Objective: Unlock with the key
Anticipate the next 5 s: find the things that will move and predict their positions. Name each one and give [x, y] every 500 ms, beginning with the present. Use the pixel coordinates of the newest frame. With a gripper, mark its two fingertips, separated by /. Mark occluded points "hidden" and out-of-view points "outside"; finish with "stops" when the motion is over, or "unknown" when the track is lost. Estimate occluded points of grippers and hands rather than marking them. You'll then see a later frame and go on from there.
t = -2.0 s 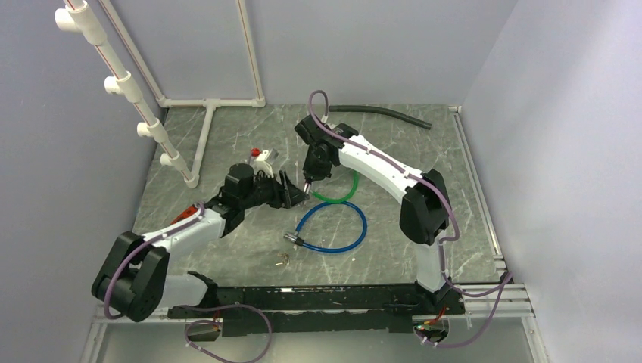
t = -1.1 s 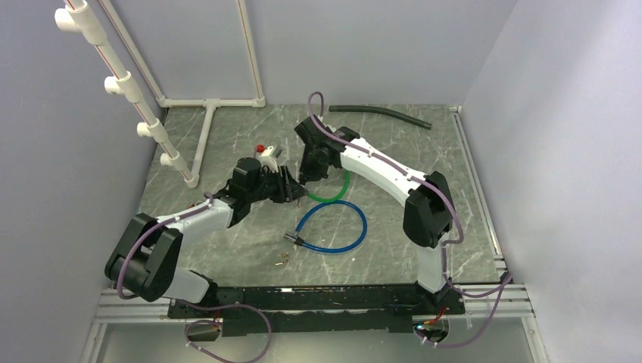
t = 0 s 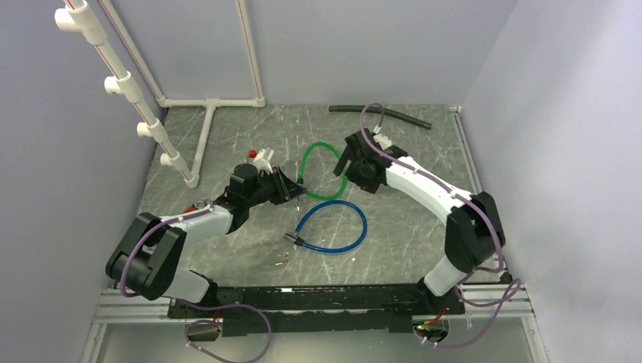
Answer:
green cable lock: [324, 170] [326, 169] [327, 166] [327, 170] [327, 165] [328, 159] [329, 142] stops
robot's left gripper: [303, 190]/[306, 190] [309, 189]/[311, 188] [312, 190]/[314, 189] [304, 186]/[307, 185] [290, 179]/[294, 178] [280, 178]/[284, 177] [283, 165]/[287, 164] [274, 159]/[297, 152] [275, 147]/[301, 142] [263, 189]/[291, 191] [229, 200]/[258, 200]
robot's right gripper: [338, 174]/[361, 187] [328, 187]/[348, 199] [336, 191]/[337, 191] [351, 192]/[352, 192] [374, 166]/[375, 166] [377, 159]/[378, 159] [369, 141]/[378, 136] [367, 142]/[384, 136] [359, 131]/[381, 131] [331, 185]/[350, 189] [296, 234]/[309, 231]

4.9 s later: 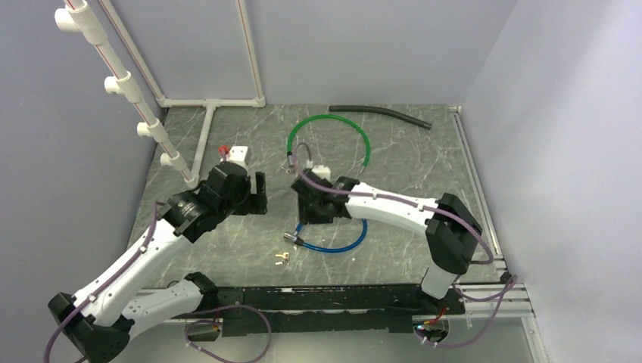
small bunch of keys: [283, 259] hidden [283, 259] [286, 260] [286, 237] [294, 221] [302, 216] stops
robot's left gripper: [236, 199]/[265, 200] [207, 201]/[238, 198] [202, 201]/[233, 197] [204, 201]/[233, 198] [221, 201]/[243, 201] [281, 208]/[291, 211] [295, 203]/[302, 206] [287, 204]/[297, 207] [293, 206]/[299, 208] stops
robot's right gripper: [303, 221]/[316, 221] [281, 256]/[291, 251] [286, 257]/[292, 253] [288, 254]/[288, 254] [291, 233]/[291, 233] [309, 204]/[309, 204] [309, 208]/[309, 208] [308, 209]/[308, 209] [306, 210]/[306, 210] [304, 210]/[305, 210] [298, 214]/[314, 205]

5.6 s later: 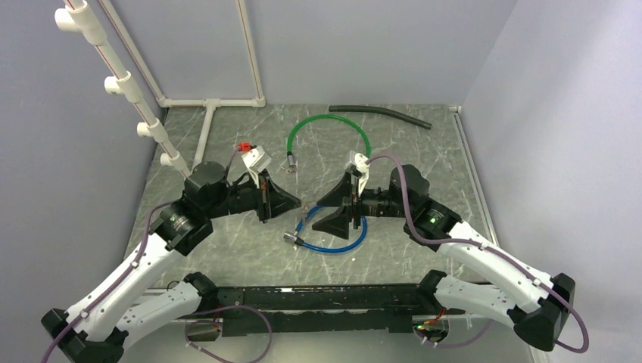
blue cable lock: [328, 227] [328, 227] [328, 227] [328, 227] [328, 227] [328, 227] [328, 227] [322, 220] [303, 192] [302, 201] [302, 210]
small bunch of keys: [305, 211] [305, 214] [307, 216] [306, 216] [327, 204] [342, 195] hidden hidden hidden hidden [357, 195]
robot's left gripper: [300, 202]/[300, 202] [303, 208]/[303, 208] [305, 211]/[305, 211] [304, 205]/[308, 215] [280, 182]/[300, 196] [284, 210]/[302, 214] [296, 228]/[305, 231] [298, 225]/[298, 225] [276, 191]/[276, 191] [266, 220]/[266, 220] [273, 227]/[291, 221]
robot's right gripper: [313, 225]/[317, 203] [310, 229]/[311, 209] [305, 221]/[305, 215] [305, 218]/[305, 218] [318, 205]/[318, 205] [360, 199]/[361, 199] [366, 197]/[367, 197] [366, 198]/[367, 198] [361, 188]/[361, 188] stops

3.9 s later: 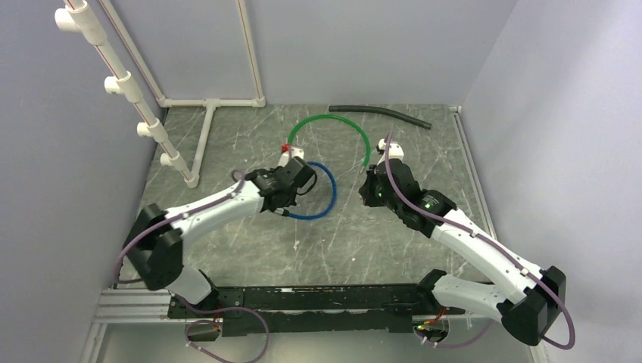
blue cable lock: [303, 191] [303, 199] [302, 208] [302, 213] [301, 213] [294, 213] [281, 206] stops
robot's left gripper: [281, 196]/[282, 196] [264, 219]/[265, 219] [276, 225]/[283, 222] [294, 215]/[312, 221] [297, 232]/[306, 239] [300, 239]/[300, 239] [304, 216]/[308, 216] [295, 207]/[314, 206] [294, 218]/[309, 219] [300, 223]/[314, 226] [305, 223]/[308, 223]

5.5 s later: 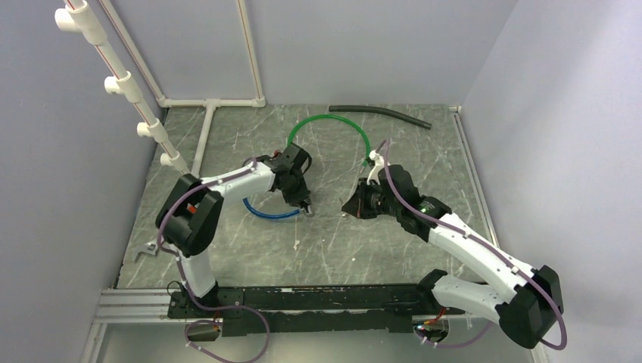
small bunch of keys: [343, 212] [327, 221] [315, 221] [312, 214] stops
robot's left gripper: [305, 205]/[309, 203] [304, 190]/[308, 188] stops
robot's right gripper: [344, 208]/[345, 207] [328, 218]/[329, 218] [316, 217]/[316, 217] [313, 212]/[313, 212] stops

